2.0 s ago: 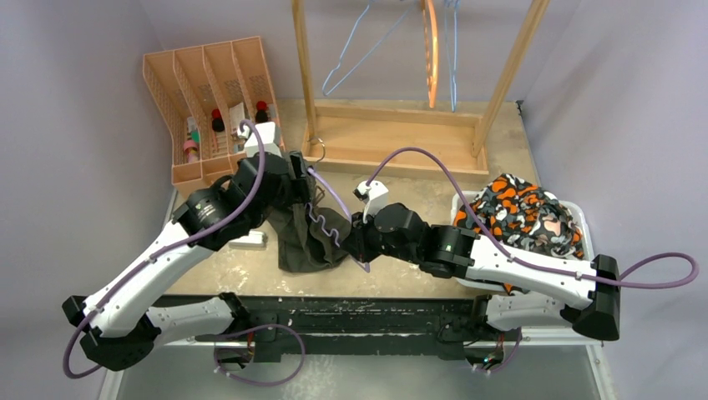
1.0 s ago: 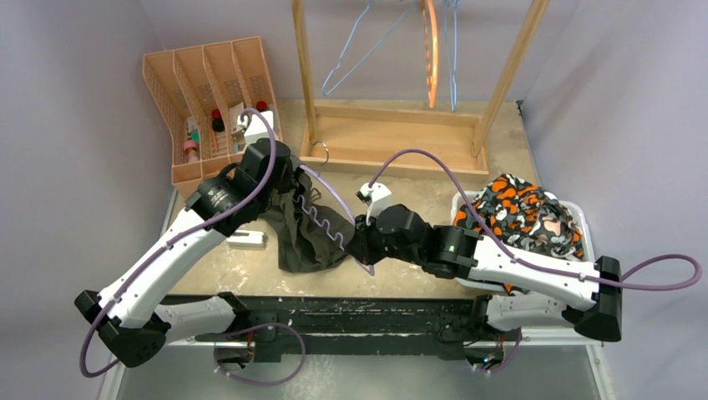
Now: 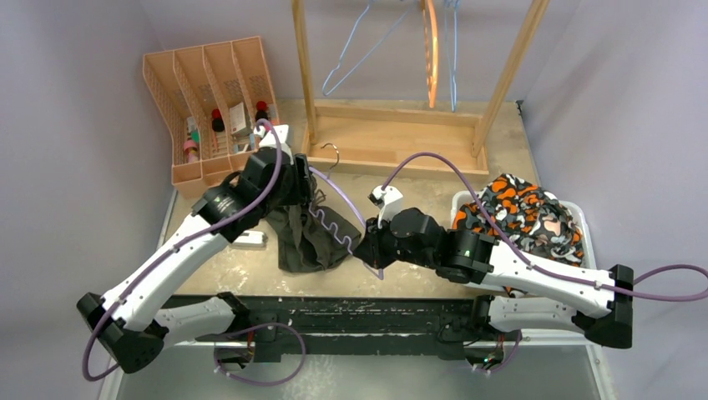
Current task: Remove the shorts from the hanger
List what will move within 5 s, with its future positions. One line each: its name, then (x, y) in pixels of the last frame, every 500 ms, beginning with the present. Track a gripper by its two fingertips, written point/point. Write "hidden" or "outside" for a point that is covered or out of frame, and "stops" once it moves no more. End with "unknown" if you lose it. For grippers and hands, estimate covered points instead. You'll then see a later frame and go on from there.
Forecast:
dark olive shorts: (303, 220) (303, 219) (303, 219) (306, 221) (309, 223) (309, 224) (309, 226) (358, 243) (358, 250) stops
lilac plastic hanger: (338, 215) (338, 217) (343, 222) (364, 223) (389, 222) (417, 209) (444, 206) (454, 204) (452, 203) (445, 204) (443, 195)
robot's left gripper: (293, 185)/(313, 184) (296, 184)/(298, 184) (283, 175)/(285, 175) (280, 176)/(281, 176) (291, 192)/(292, 192) (304, 204)/(305, 204) (340, 224)/(342, 224) (378, 207)/(379, 207) (319, 213)/(330, 213) (318, 238)/(336, 237) (342, 248)/(359, 247)
robot's right gripper: (354, 251)/(356, 250) (356, 251)/(358, 250) (362, 260)/(364, 259) (388, 263)/(389, 262) (411, 268)/(412, 268) (432, 255)/(434, 255) (447, 253)/(449, 254) (451, 248)/(453, 248) (448, 248)/(450, 248) (437, 250)/(439, 250) (434, 236)/(436, 237)

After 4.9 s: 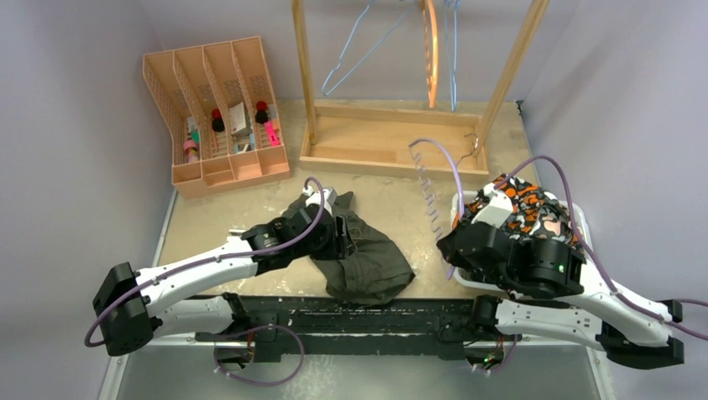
lilac plastic hanger: (441, 198) (453, 176) (459, 155) (481, 98) (488, 62) (489, 55) (486, 49) stops
robot's left gripper: (338, 248)/(355, 248) (375, 230)/(390, 229) (370, 227)/(384, 226) (332, 229)/(354, 228) (308, 225)/(333, 221) (309, 226)/(335, 222) (310, 227)/(336, 223) (313, 228)/(338, 225) stops
robot's right gripper: (438, 242)/(440, 242) (441, 215)/(444, 216) (454, 191)/(457, 191) (477, 138)/(480, 138) (484, 101)/(487, 102) (484, 102)/(487, 102) (483, 96)/(486, 96) (478, 85)/(481, 86) stops

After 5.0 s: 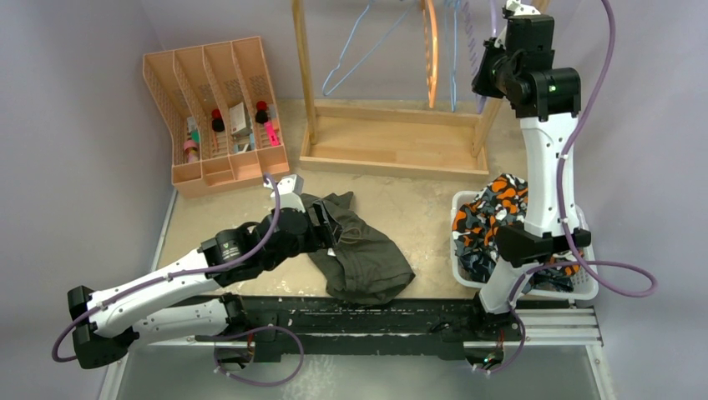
dark olive shorts: (358, 252) (358, 252) (358, 252) (358, 252) (358, 252) (358, 252) (358, 252) (358, 252) (353, 252) (365, 261) (367, 264)
robot's left gripper: (316, 230)/(342, 227) (316, 231)/(343, 228) (317, 231)/(343, 228) (317, 231)/(343, 227) (307, 226)/(336, 222) (294, 222)/(324, 215) (273, 210)/(300, 198) (276, 213)/(301, 202) (287, 225)/(307, 217) (314, 242)/(320, 239) (316, 252)/(323, 250)
robot's right gripper: (476, 81)/(479, 82) (473, 83)/(478, 84) (483, 87)/(486, 88) (478, 94)/(492, 96) (460, 175)/(477, 180) (430, 216)/(443, 221) (385, 242)/(402, 243) (353, 257)/(379, 256) (358, 265)/(376, 270) (350, 240)/(378, 251) (342, 253)/(373, 261)

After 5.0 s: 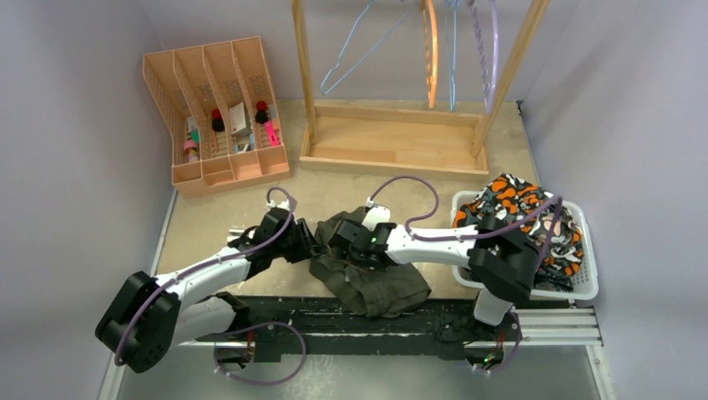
dark olive shorts: (367, 264) (365, 263) (367, 252) (372, 239) (376, 252) (376, 255) (380, 237) (409, 224) (434, 217) (469, 194) (501, 196)
robot's left gripper: (316, 253)/(323, 250) (304, 251)/(318, 246) (282, 237)/(298, 230) (278, 236)/(293, 229) (278, 236)/(293, 229) (278, 236)/(294, 229) (277, 238)/(293, 231) (276, 237)/(292, 230) (278, 233)/(295, 226) stops
robot's right gripper: (342, 253)/(373, 261) (352, 256)/(356, 257) (363, 233)/(368, 233) (372, 235)/(376, 233) (359, 245)/(390, 240) (361, 253)/(379, 253) (379, 237)/(385, 238) (420, 222)/(427, 223) (439, 213)/(445, 214) (474, 191)/(481, 193) (511, 188)/(518, 191)

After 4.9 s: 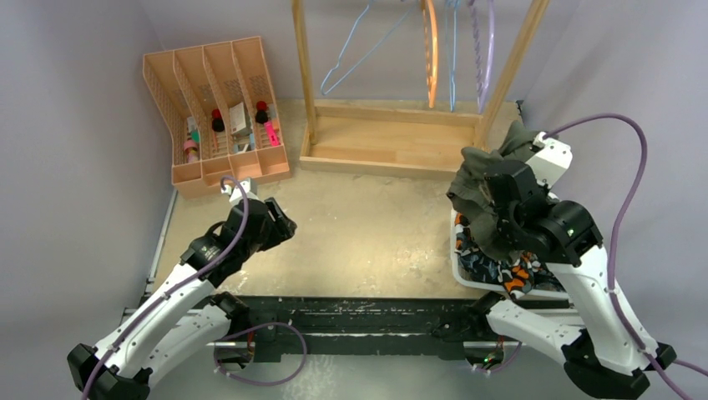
dark olive shorts: (500, 191) (502, 219) (490, 220) (449, 209) (435, 206) (447, 199) (451, 205) (454, 211) (457, 216) stops
white laundry basket: (523, 245) (523, 245) (516, 242) (476, 223) (460, 219) stops
orange camouflage garment: (517, 233) (516, 234) (508, 234) (469, 219) (452, 217) stops
robot's left gripper: (277, 232)/(293, 225) (281, 232)/(297, 225) (282, 230)/(298, 223) (284, 228)/(300, 221) (281, 228)/(297, 221) (281, 228)/(297, 221) (280, 229)/(296, 222) (278, 230)/(294, 223) (276, 229)/(294, 221) (260, 226)/(283, 215) (251, 226)/(274, 214)
robot's right gripper: (508, 189)/(515, 192) (512, 209)/(517, 213) (491, 222)/(494, 226) (447, 217)/(450, 221) (428, 211)/(432, 215) (467, 188)/(472, 192) (455, 225)/(460, 229) (458, 182)/(480, 204) (456, 197)/(464, 204) (446, 215)/(455, 226) (447, 197)/(463, 208)

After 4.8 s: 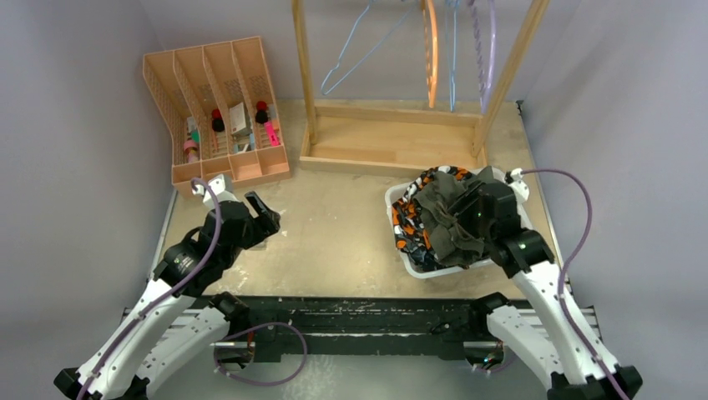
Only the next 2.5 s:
robot's left gripper: (253, 227)/(277, 215) (250, 225)/(274, 213) (250, 225)/(274, 212) (253, 223)/(277, 211) (247, 219)/(272, 206) (203, 187)/(234, 167)
robot's right gripper: (449, 202)/(462, 215) (420, 205)/(433, 211) (408, 236)/(420, 241) (416, 217)/(432, 226) (454, 197)/(474, 210) (482, 178)/(508, 194)

